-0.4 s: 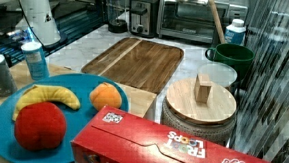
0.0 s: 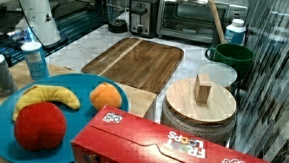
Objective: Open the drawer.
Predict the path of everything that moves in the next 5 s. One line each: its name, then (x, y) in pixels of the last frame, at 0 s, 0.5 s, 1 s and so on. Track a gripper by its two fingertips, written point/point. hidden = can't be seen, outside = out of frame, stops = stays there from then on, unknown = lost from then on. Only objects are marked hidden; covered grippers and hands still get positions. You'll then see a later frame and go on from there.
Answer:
black robot gripper: outside outside (128, 25)/(148, 19) (121, 32)/(143, 25) (111, 42)/(134, 35) (103, 55)/(127, 47) (106, 73)/(128, 63) (103, 84)/(125, 74) (98, 90)/(118, 81) (99, 89)/(120, 79) (108, 84)/(128, 75)

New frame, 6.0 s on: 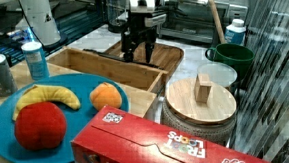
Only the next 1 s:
wooden drawer: (102, 78) (106, 75) (111, 71)
black robot gripper: (129, 72)/(148, 63) (132, 67)/(150, 60) (136, 63)/(152, 56)

